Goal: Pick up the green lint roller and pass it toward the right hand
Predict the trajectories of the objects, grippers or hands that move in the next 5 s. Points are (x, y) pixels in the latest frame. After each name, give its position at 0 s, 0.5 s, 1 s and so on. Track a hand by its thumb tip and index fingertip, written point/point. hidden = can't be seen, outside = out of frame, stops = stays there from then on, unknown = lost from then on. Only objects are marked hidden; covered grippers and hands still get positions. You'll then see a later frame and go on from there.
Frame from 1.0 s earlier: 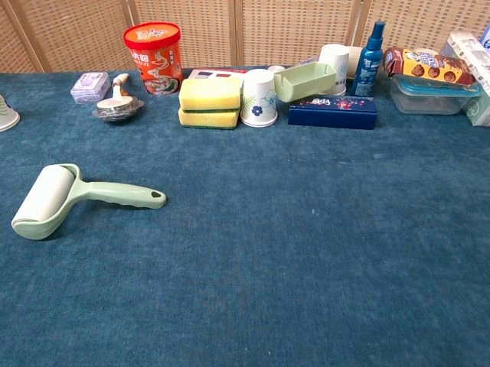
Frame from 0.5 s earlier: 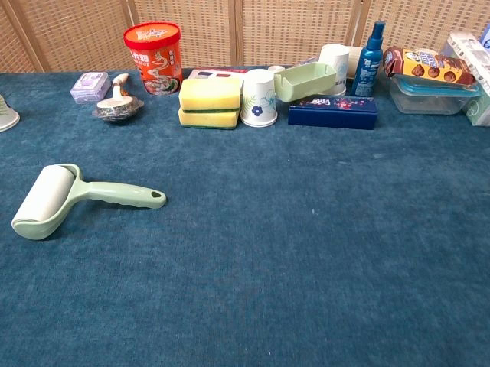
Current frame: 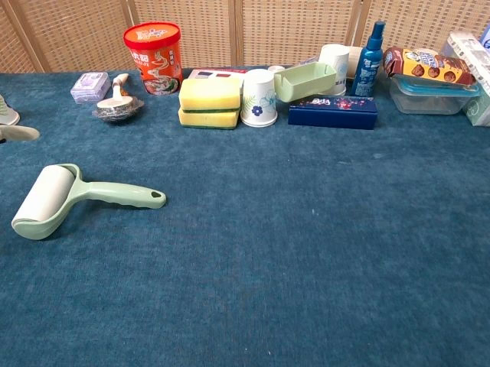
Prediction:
green lint roller: (75, 199) (75, 199) (77, 198) (84, 185) (98, 160) (160, 150) (232, 160) (280, 159) (297, 158) (307, 166) (310, 172)
left robot hand: (0, 222)/(38, 135) (17, 234)/(67, 148) (32, 232)/(78, 152) (45, 220)/(86, 147) (56, 197)/(104, 123) (114, 188)/(165, 113) (183, 200)/(231, 120) (231, 203)/(271, 118) (251, 204)/(287, 118) (260, 208)/(295, 123) (261, 214)/(298, 134)
right robot hand: outside outside outside outside outside outside (477, 214)/(426, 98) (412, 231)/(357, 116) (380, 230)/(328, 119) (368, 187)/(344, 172) (371, 180)/(354, 193)

